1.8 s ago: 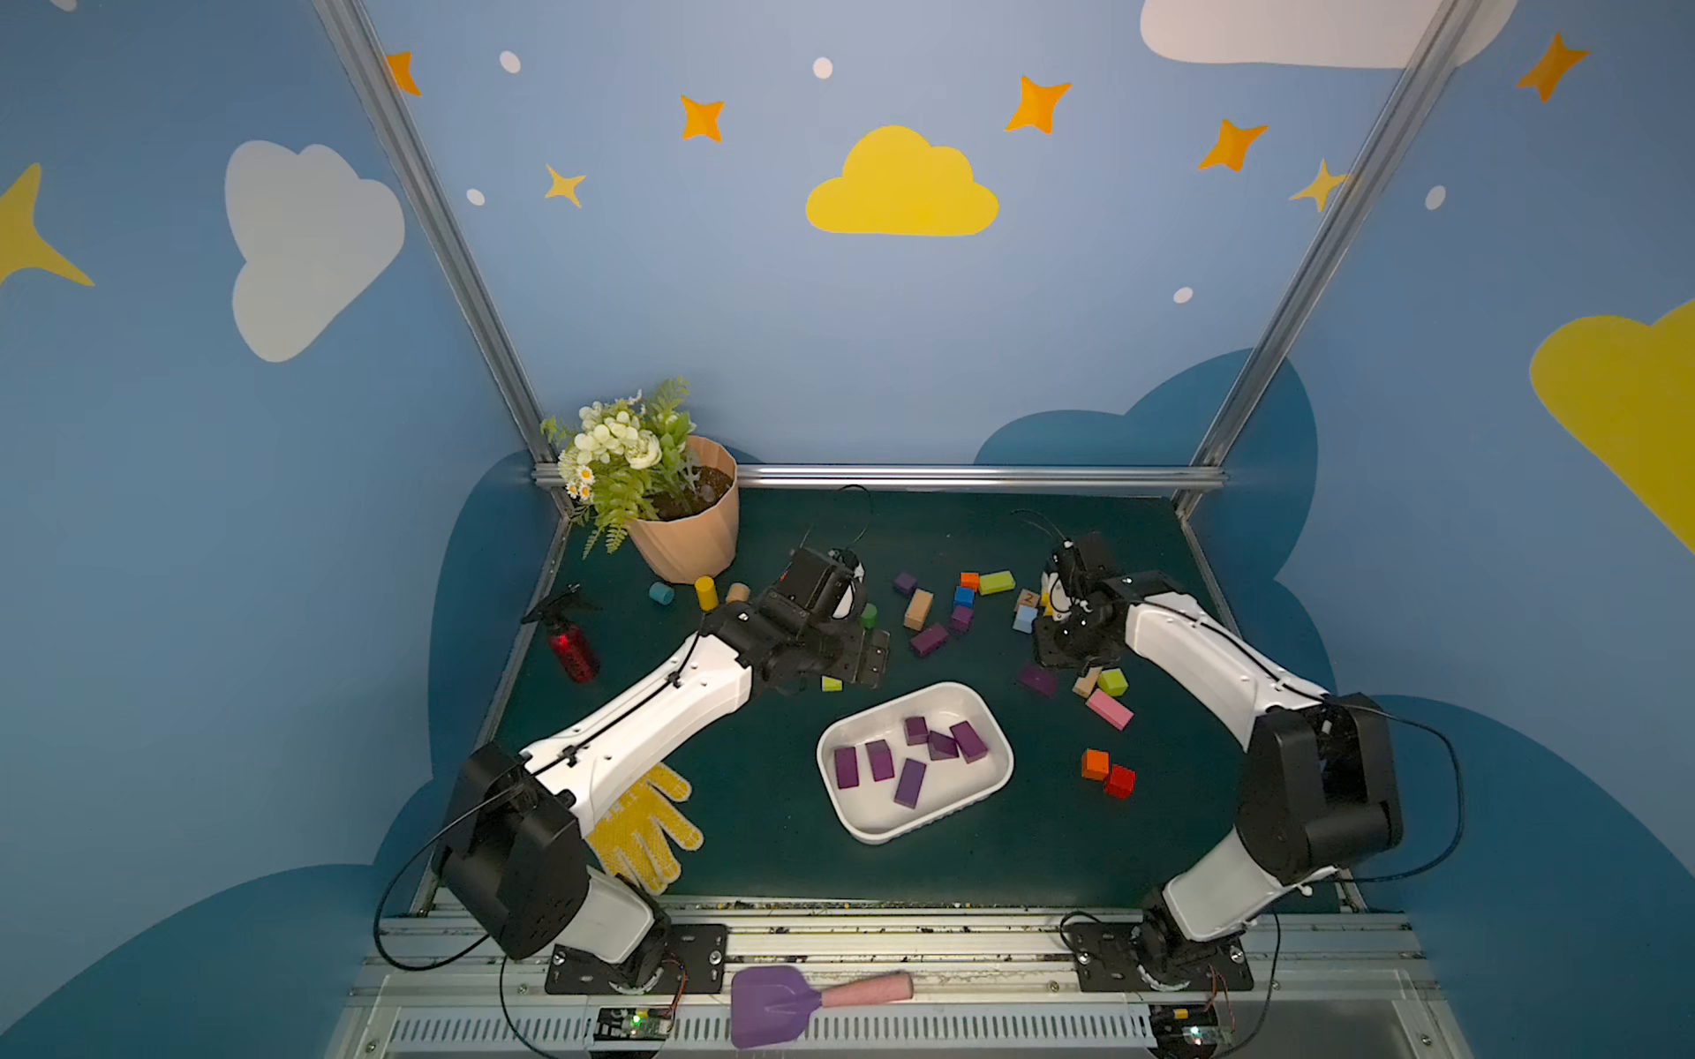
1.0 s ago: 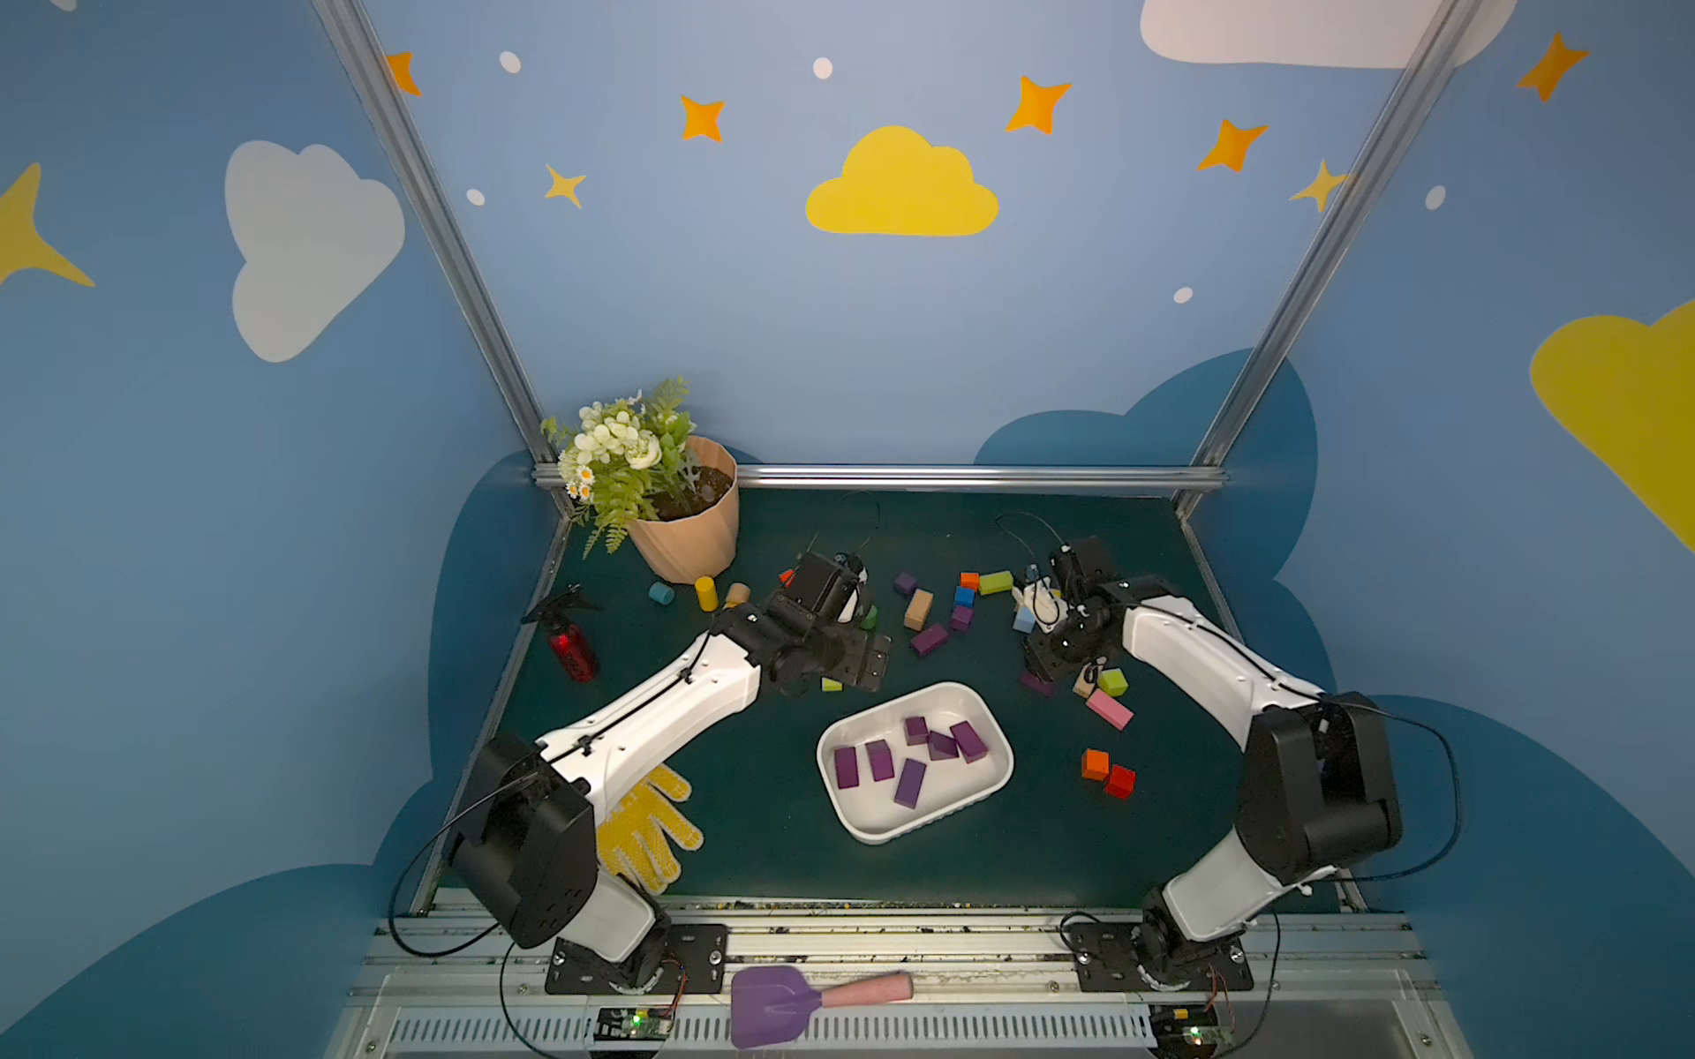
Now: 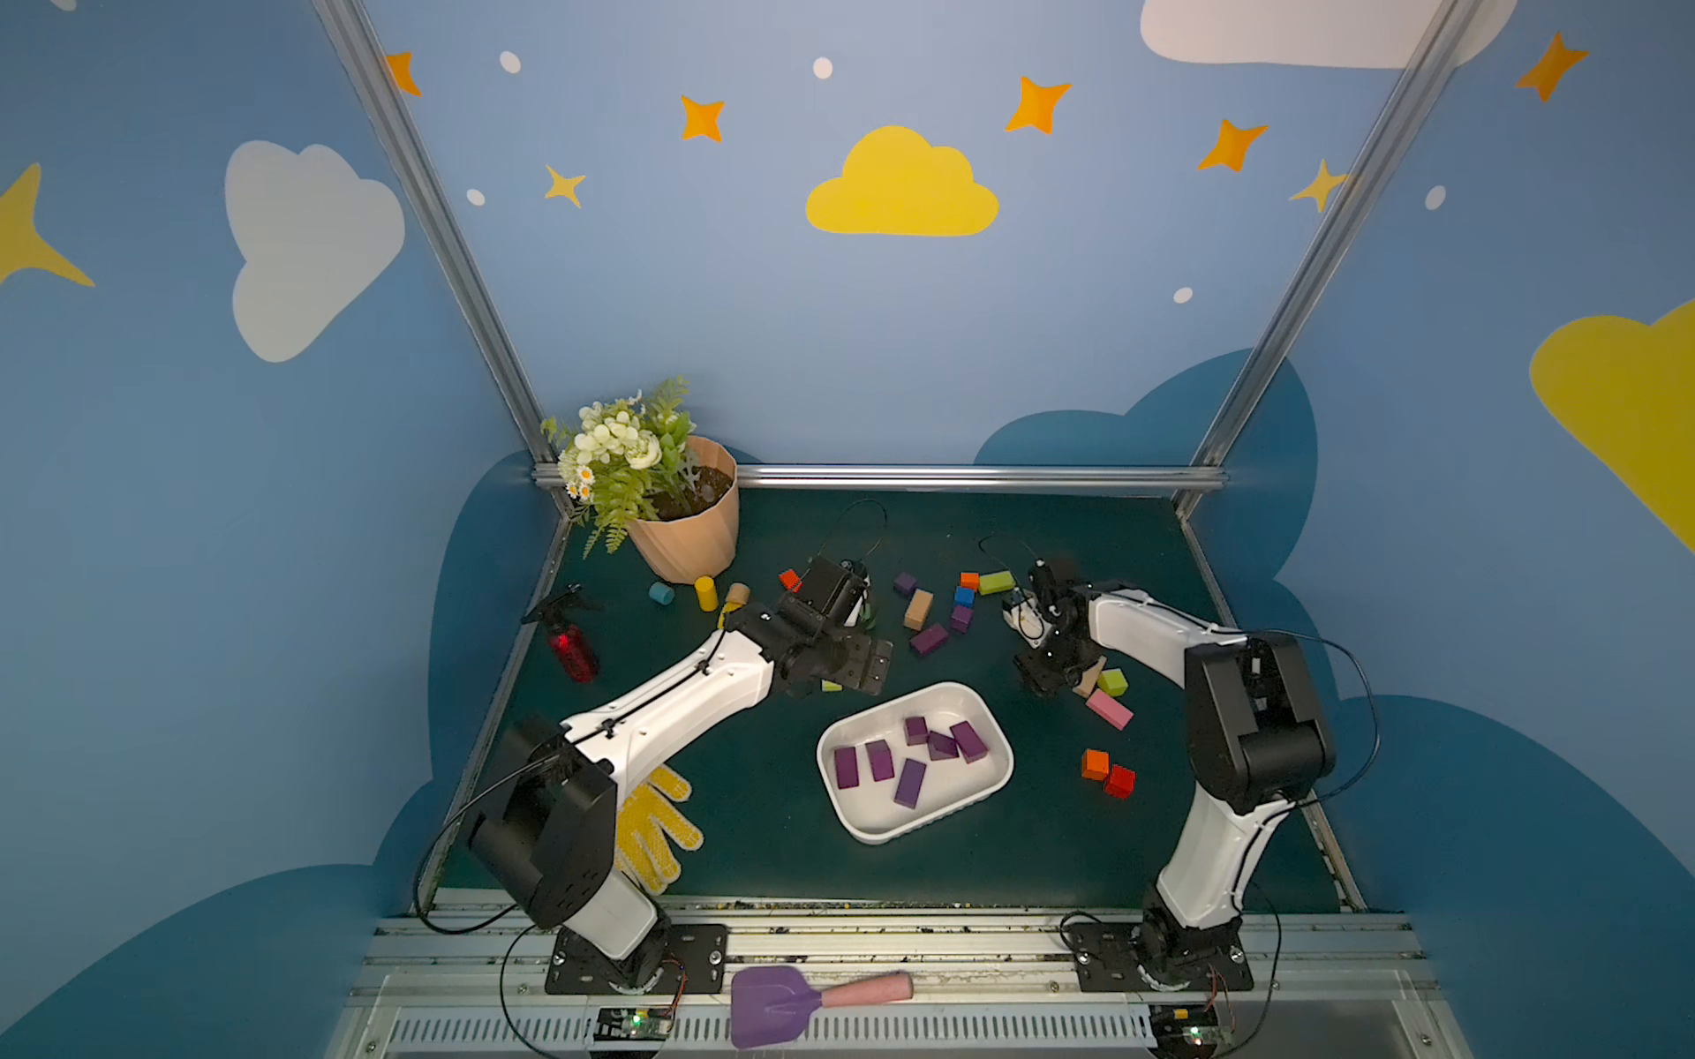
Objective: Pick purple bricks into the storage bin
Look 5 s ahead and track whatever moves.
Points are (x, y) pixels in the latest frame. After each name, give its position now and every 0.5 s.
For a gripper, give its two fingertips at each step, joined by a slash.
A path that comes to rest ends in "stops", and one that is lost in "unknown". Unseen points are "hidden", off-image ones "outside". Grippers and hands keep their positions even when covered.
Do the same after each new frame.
dark purple brick: (1038, 680) (1038, 680) (1041, 679) (1043, 676) (1040, 672) (1019, 675) (984, 689) (943, 711) (937, 724) stops
left gripper: (890, 646)/(879, 691) (890, 646)/(879, 691) (887, 637)/(876, 683) (874, 643)/(862, 691) (849, 678)/(833, 725) (846, 689)/(830, 737) (850, 691)/(834, 739) (840, 697)/(823, 744) stops
right gripper: (1017, 667)/(1043, 696) (1020, 667)/(1049, 696) (1026, 669)/(1049, 692) (1031, 668)/(1049, 686) (1029, 665)/(1045, 681) (1008, 667)/(1024, 686) (974, 681)/(989, 703) (930, 703)/(948, 727) (924, 717)/(943, 740) (930, 726)/(951, 749) (928, 730)/(949, 753)

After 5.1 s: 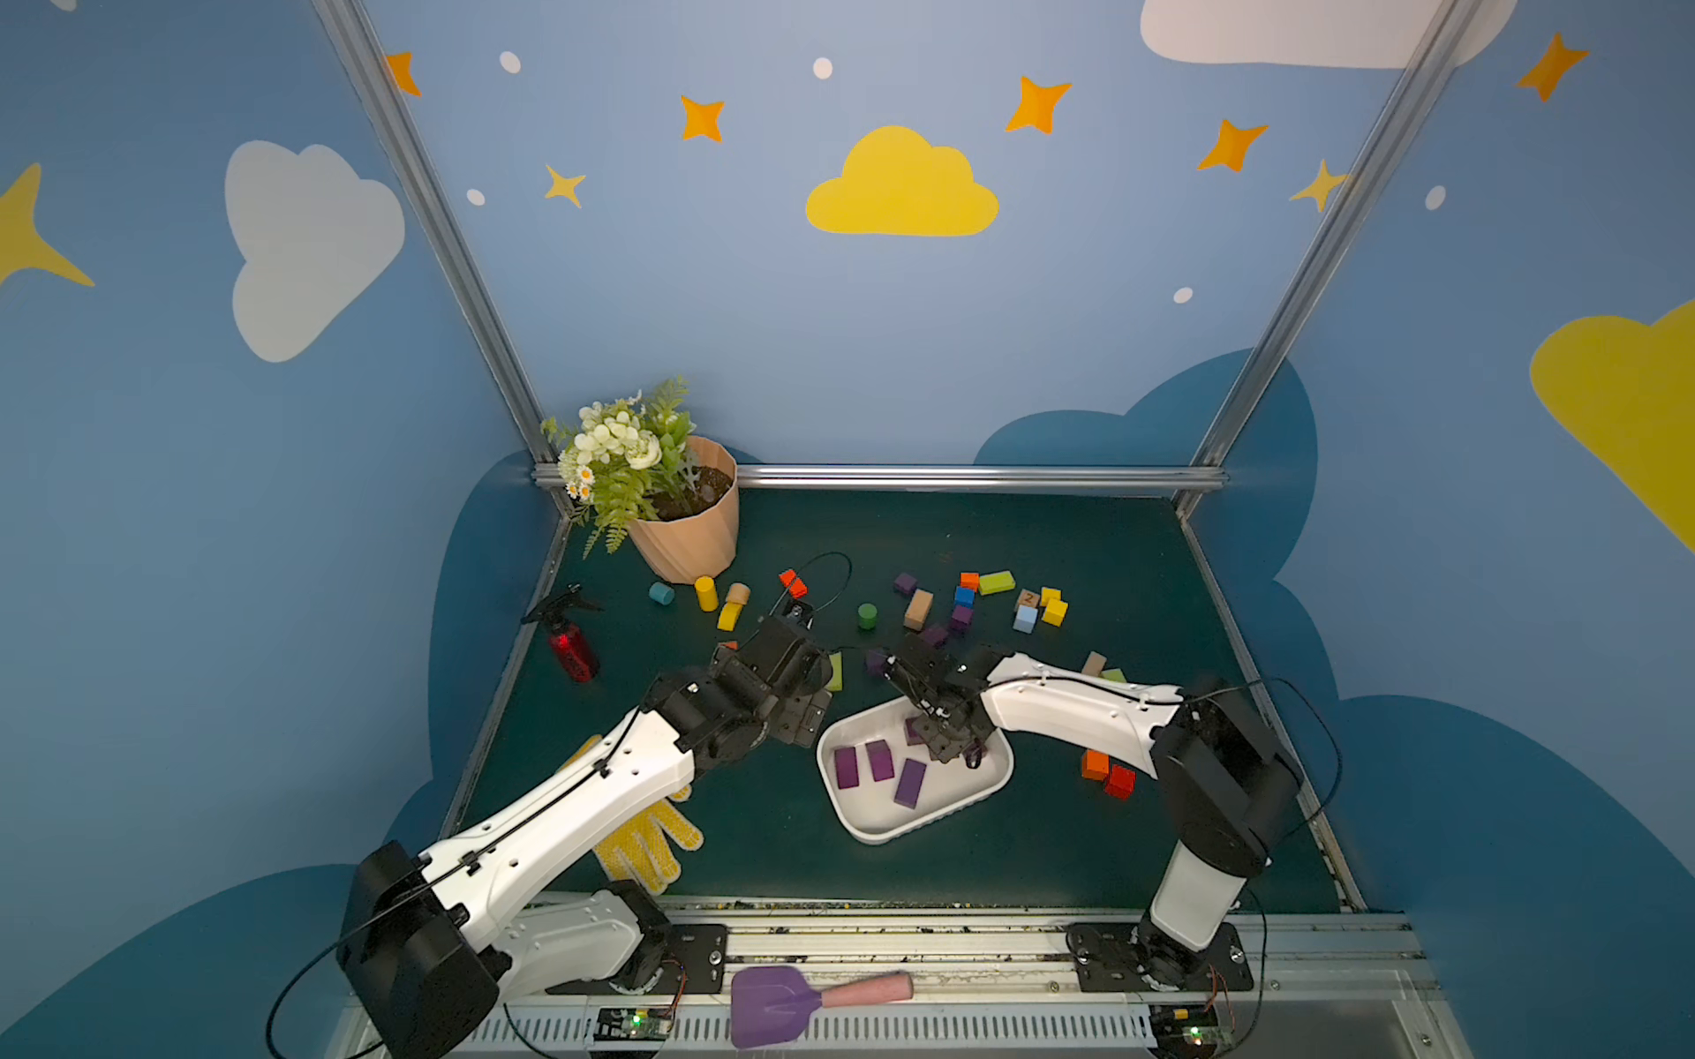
left gripper: (829, 696)/(810, 744) (829, 696)/(810, 744) (829, 696)/(810, 744) (829, 696)/(810, 744) (831, 696)/(813, 744) (851, 688)/(834, 738) (875, 676)/(860, 728) (880, 651)/(876, 701) (859, 649)/(861, 696) (847, 644)/(857, 687) (853, 641)/(868, 678)
right gripper: (927, 731)/(948, 755) (918, 733)/(948, 759) (913, 735)/(946, 763) (918, 738)/(950, 765) (932, 719)/(955, 752) (972, 682)/(984, 720) (1013, 642)/(1016, 684) (1000, 627)/(1000, 666) (982, 614)/(982, 654) (964, 602)/(963, 638) (957, 598)/(956, 631)

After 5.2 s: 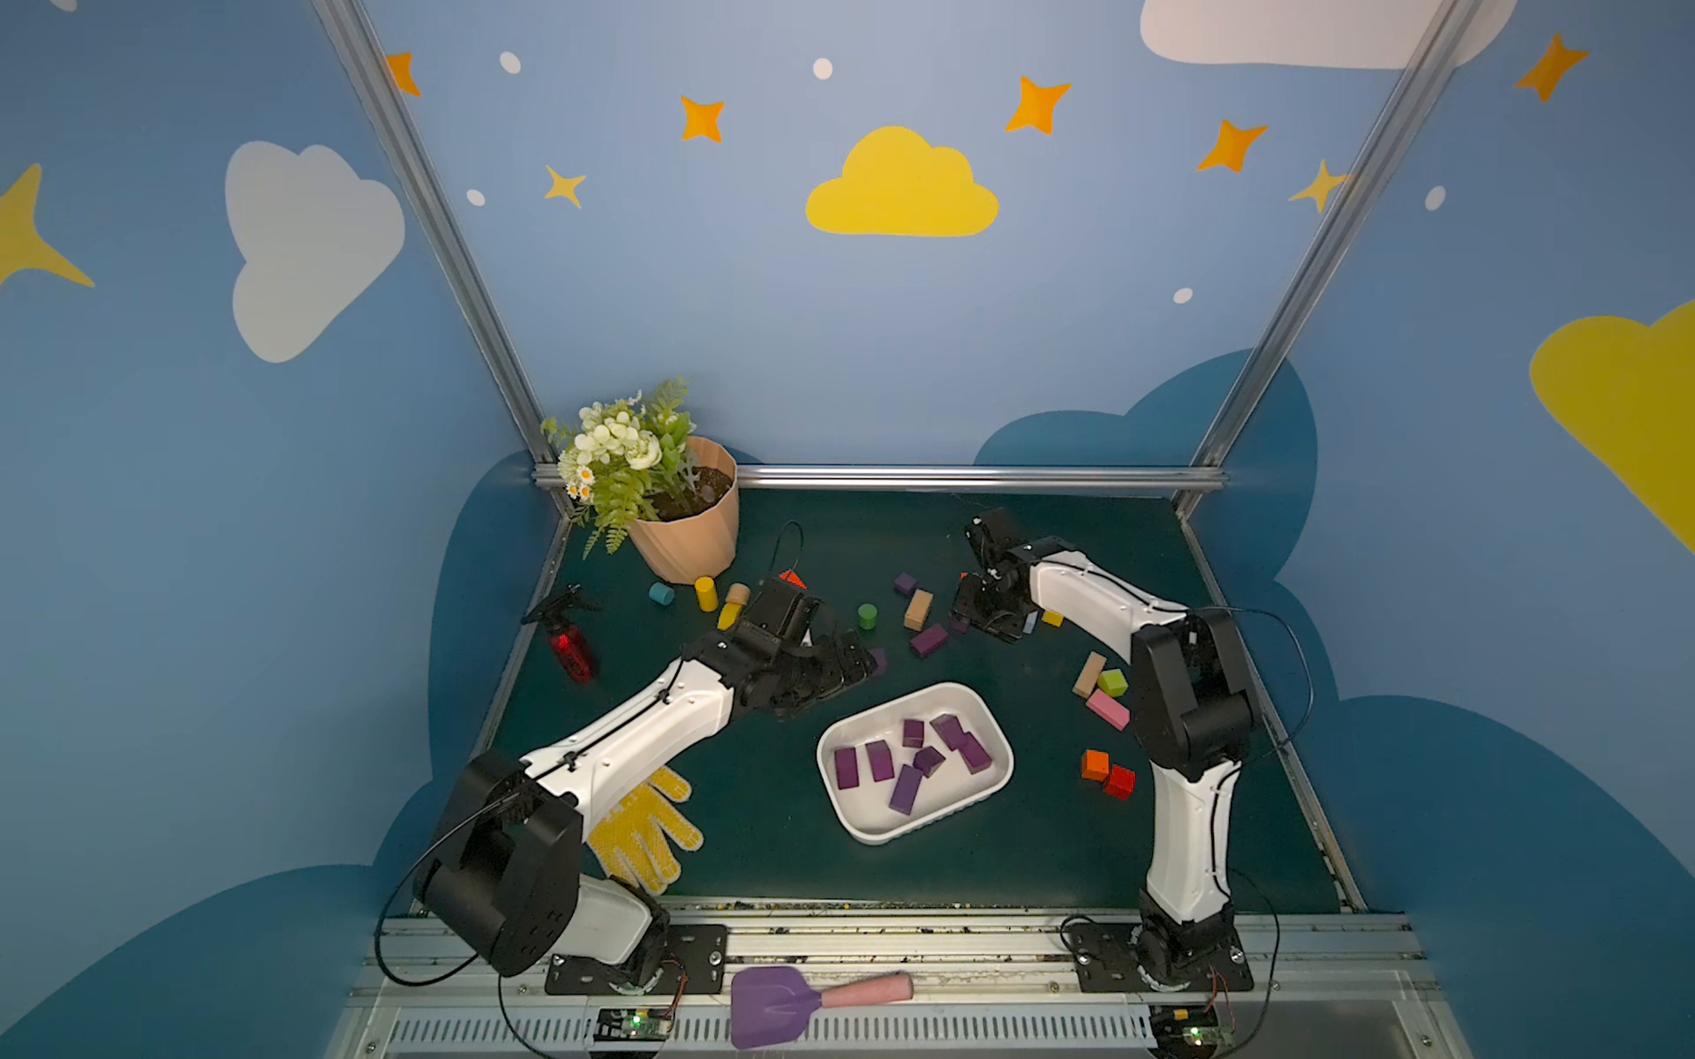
small purple cube: (959, 620) (959, 620) (959, 620) (959, 620) (959, 620) (958, 620) (956, 627) (956, 652) (950, 705) (944, 747) (950, 758)
left gripper: (858, 641)/(874, 675) (858, 649)/(874, 680) (853, 654)/(863, 691) (848, 661)/(859, 700) (854, 670)/(862, 710) (868, 688)/(875, 724) (877, 707)/(882, 741) (877, 722)/(880, 766) (860, 732)/(869, 783) (851, 740)/(860, 793) (852, 741)/(860, 794)
right gripper: (956, 598)/(956, 630) (953, 598)/(959, 627) (951, 604)/(959, 630) (953, 606)/(961, 630) (953, 606)/(961, 630) (953, 607)/(960, 632) (950, 614)/(956, 640) (949, 638)/(954, 665) (942, 692)/(947, 719) (934, 736)/(941, 760) (934, 735)/(944, 768)

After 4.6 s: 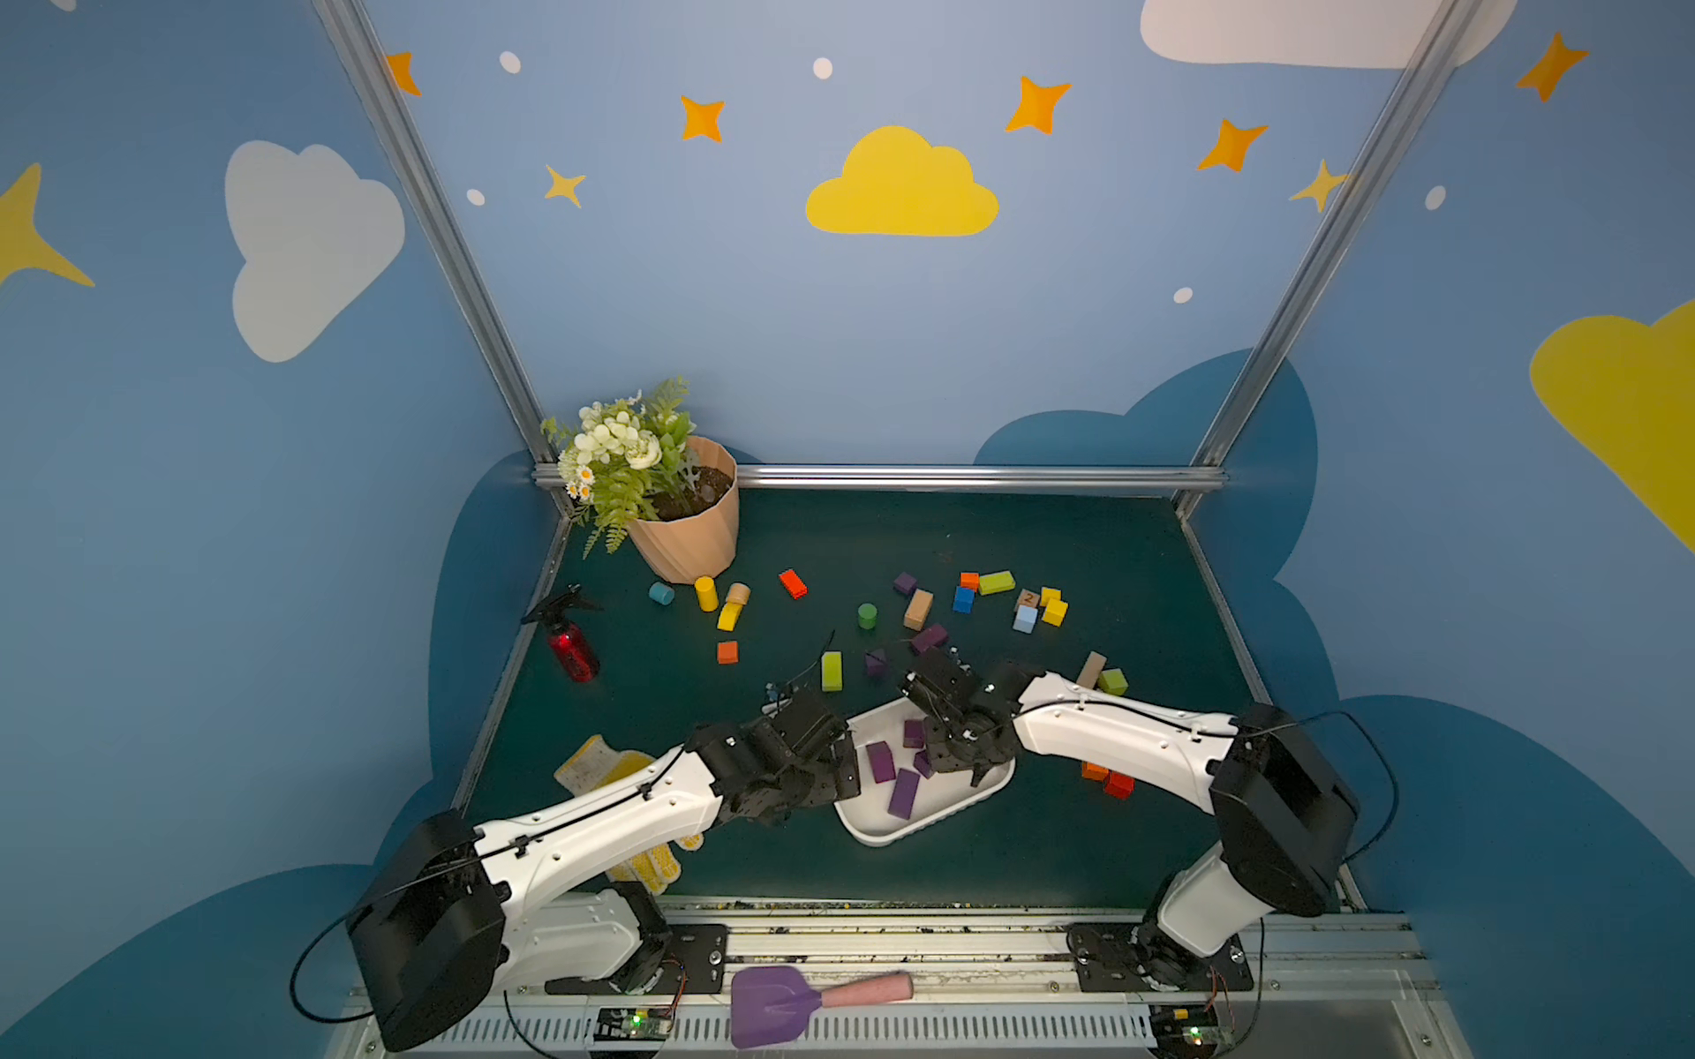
dark purple brick: hidden (945, 728) (945, 728) (945, 728) (933, 739) (900, 749) (863, 758) stops
small purple cube: (943, 755) (952, 759) (953, 760) (953, 760) (941, 768) (908, 779) (871, 789) stops
white storage bin: (916, 765) (916, 765) (916, 765) (916, 765) (899, 771) (864, 779) (826, 787) stops
left gripper: (850, 741)/(858, 794) (852, 741)/(860, 794) (857, 739)/(865, 791) (847, 721)/(855, 763) (819, 701)/(829, 738) (800, 697)/(811, 733) (784, 699)/(795, 733) (790, 661)/(798, 710) (807, 653)/(807, 706) (827, 655)/(824, 708) (851, 659)/(847, 711)
right gripper: (932, 744)/(940, 768) (935, 733)/(945, 768) (966, 689)/(974, 726) (960, 693)/(970, 730) (946, 706)/(954, 743) (919, 708)/(925, 744) (888, 707)/(894, 742) (909, 669)/(915, 710) (904, 654)/(914, 695) (904, 646)/(919, 682) (910, 634)/(928, 666)

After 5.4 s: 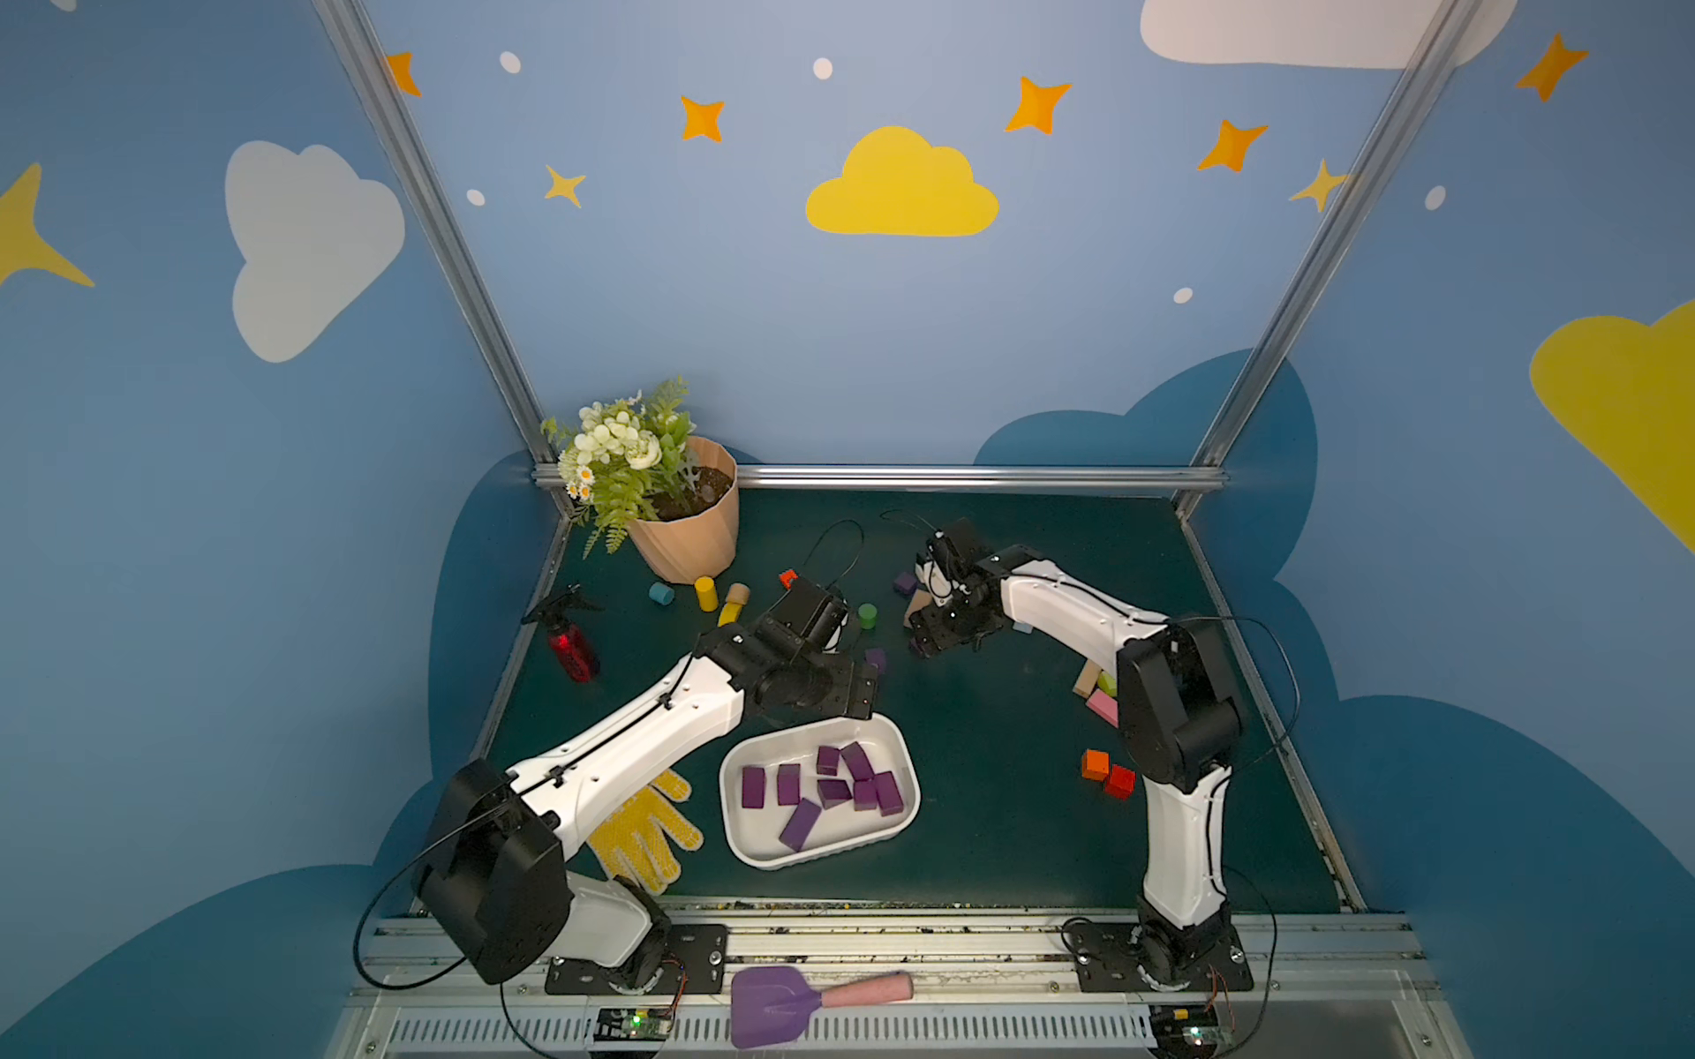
long purple brick: (930, 638) (930, 638) (930, 638) (930, 638) (932, 641) (926, 659) (909, 695) (890, 727) (872, 761) (857, 782) (849, 786)
left gripper: (874, 670)/(866, 717) (855, 680)/(847, 731) (853, 680)/(845, 731) (847, 677)/(840, 729) (839, 676)/(832, 729) (820, 680)/(821, 733) (799, 694)/(806, 747) (777, 705)/(789, 754) (761, 716)/(776, 758) (751, 721)/(767, 757) (750, 716)/(766, 748)
right gripper: (906, 630)/(924, 659) (906, 627)/(924, 657) (906, 627)/(927, 654) (913, 631)/(931, 656) (921, 635)/(934, 657) (915, 650)/(929, 677) (896, 685)/(913, 712) (876, 719)/(895, 748) (856, 753)/(877, 782) (841, 775)/(862, 804) (833, 780)/(852, 807)

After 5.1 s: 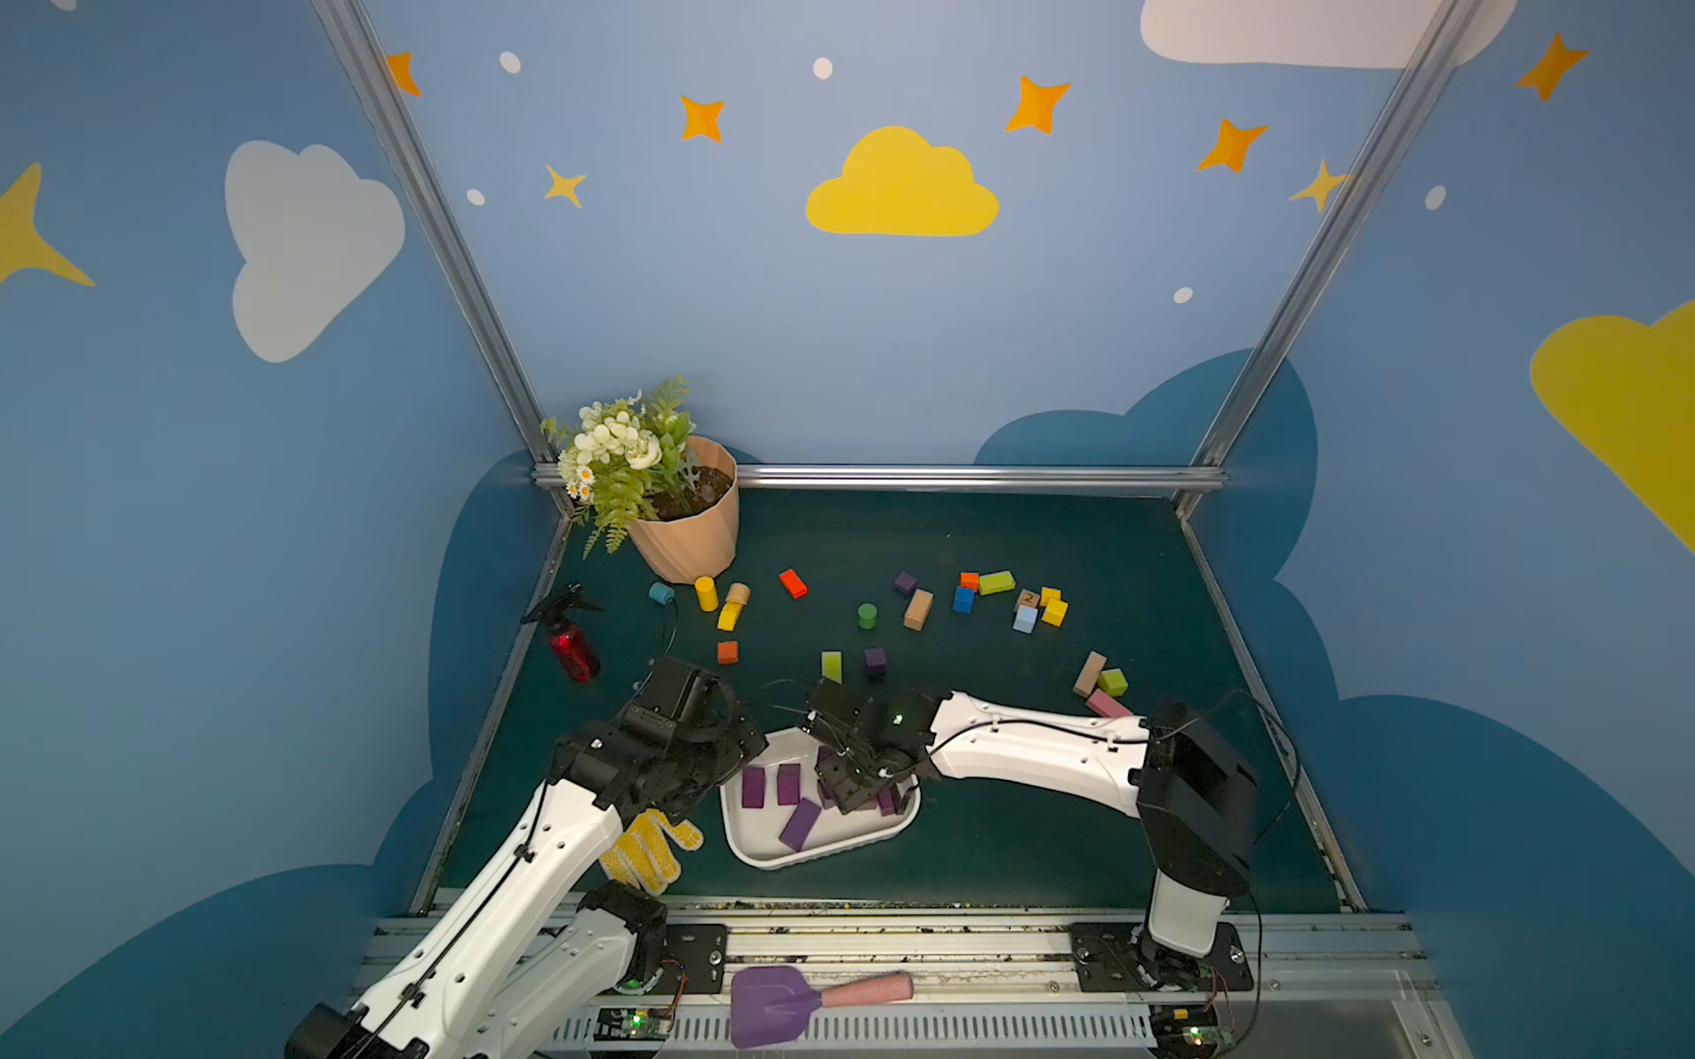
left gripper: (750, 715)/(765, 747) (742, 710)/(757, 739) (736, 702)/(750, 731) (745, 682)/(758, 712) (754, 663)/(767, 694) (763, 643)/(776, 675) stops
right gripper: (832, 781)/(850, 807) (829, 778)/(850, 805) (816, 768)/(837, 802) (830, 723)/(848, 759) (844, 678)/(860, 716) (858, 633)/(871, 672) (855, 635)/(868, 671) (852, 637)/(865, 670) stops

